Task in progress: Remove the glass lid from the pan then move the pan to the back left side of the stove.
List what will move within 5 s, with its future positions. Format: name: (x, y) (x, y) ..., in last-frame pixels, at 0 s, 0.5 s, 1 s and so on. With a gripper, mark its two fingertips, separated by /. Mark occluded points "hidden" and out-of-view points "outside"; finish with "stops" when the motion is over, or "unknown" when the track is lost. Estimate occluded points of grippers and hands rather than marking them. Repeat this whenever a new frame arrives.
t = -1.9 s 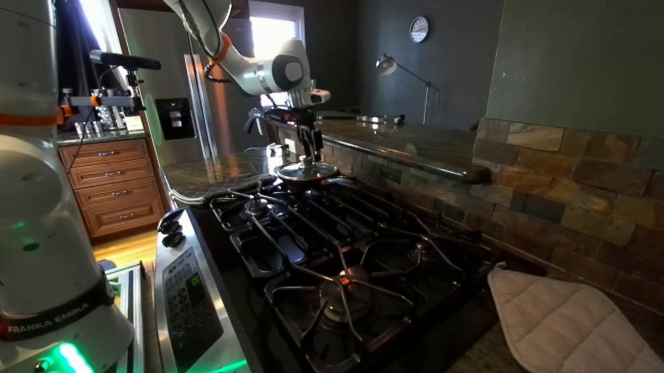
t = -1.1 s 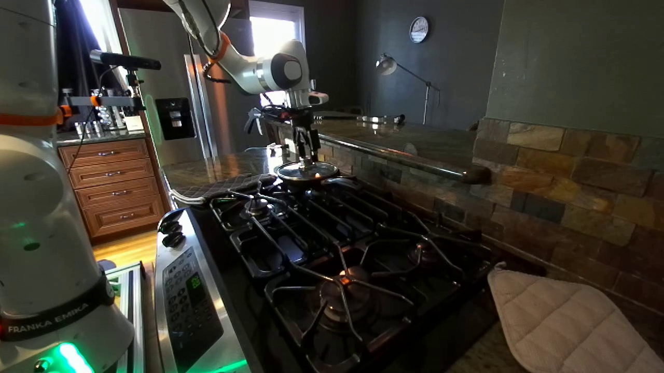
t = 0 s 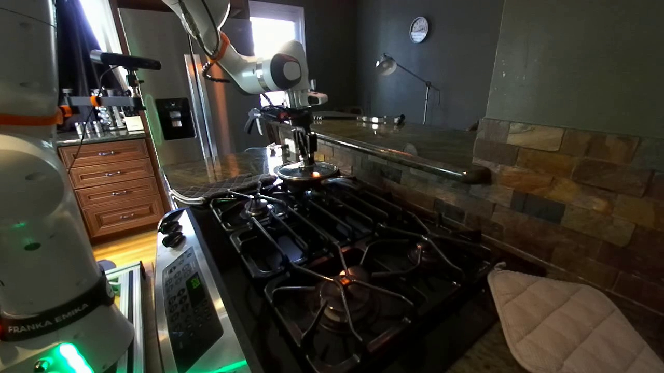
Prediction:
glass lid: (307, 170) (306, 161) (303, 151) (301, 154) (298, 161) (289, 172) (286, 187) (288, 197) (293, 203) (293, 211) (296, 213)
gripper: (312, 163)/(306, 160) (312, 152)/(307, 149) (306, 144)/(303, 141) (304, 146)/(303, 142) (297, 153)/(300, 148) (287, 164)/(295, 159) (285, 180)/(294, 173) (287, 189)/(298, 182) (289, 196)/(301, 189) (289, 206)/(302, 199) (293, 208)/(306, 201)

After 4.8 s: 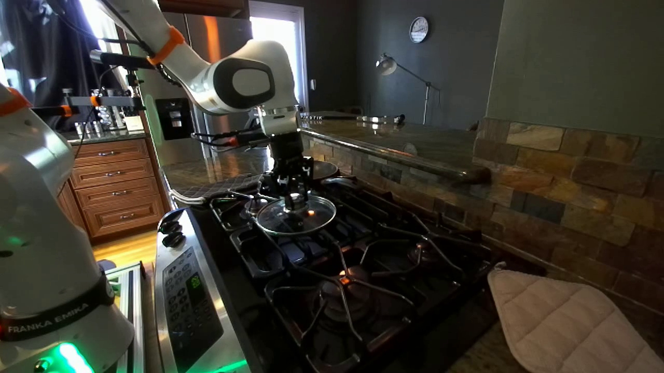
black frying pan: (310, 176) (310, 176) (310, 176) (310, 176) (310, 176) (310, 176) (310, 176) (310, 176) (313, 177) (323, 180) (334, 185)
gripper: (292, 208)/(304, 201) (293, 203)/(312, 192) (301, 183)/(321, 169) (317, 171)/(332, 158) (326, 179)/(338, 167) (330, 185)/(341, 173) (325, 185)/(338, 175) (327, 187)/(334, 182) (329, 188)/(337, 183) (342, 193)/(350, 187) (357, 198)/(364, 191)

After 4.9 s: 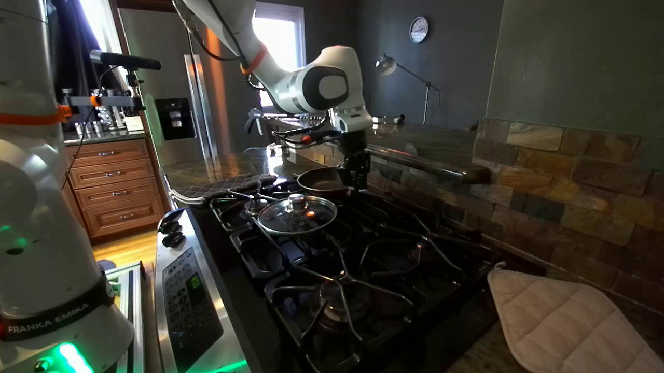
black frying pan: (334, 184) (336, 185) (347, 190) (359, 195) (371, 201) (379, 205) (384, 210) (403, 220) (411, 225) (417, 227) (422, 231)
gripper: (357, 197)/(364, 191) (358, 198)/(365, 192) (374, 204)/(382, 197) (383, 208)/(391, 201) (400, 217)/(408, 209) (407, 224)/(416, 216) (412, 229)/(421, 221) (433, 247)/(444, 237) (447, 259)/(458, 249) (450, 260)/(461, 250) (456, 264)/(467, 253)

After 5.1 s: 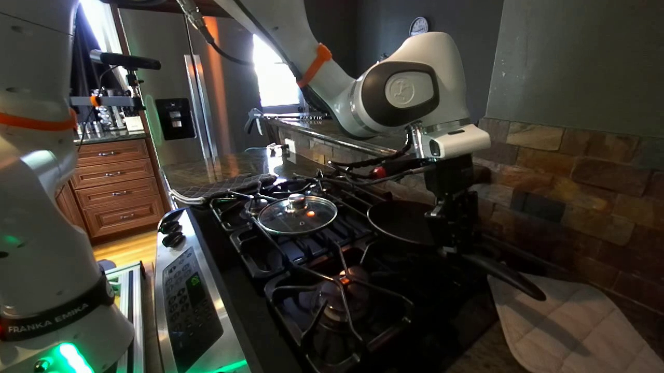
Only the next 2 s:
gripper: (457, 265)/(468, 254) (462, 266)/(471, 254) (457, 268)/(474, 246) (454, 242)/(467, 220) (430, 195)/(428, 181)

